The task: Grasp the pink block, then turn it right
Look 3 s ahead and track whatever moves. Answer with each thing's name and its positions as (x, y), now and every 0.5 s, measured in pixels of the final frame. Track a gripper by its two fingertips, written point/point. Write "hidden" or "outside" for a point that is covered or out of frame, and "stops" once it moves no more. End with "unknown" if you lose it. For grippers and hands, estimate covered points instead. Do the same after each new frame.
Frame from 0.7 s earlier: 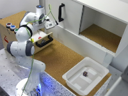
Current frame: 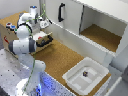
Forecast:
pink block: (40, 39) (40, 39) (40, 39) (40, 39) (41, 38) (42, 37) (40, 36)
gripper: (40, 29)/(34, 32) (39, 32)/(34, 35) (41, 33)/(37, 37) (43, 34)/(39, 38) (44, 35)/(40, 38) (43, 34)/(41, 35) (41, 33)/(39, 34)

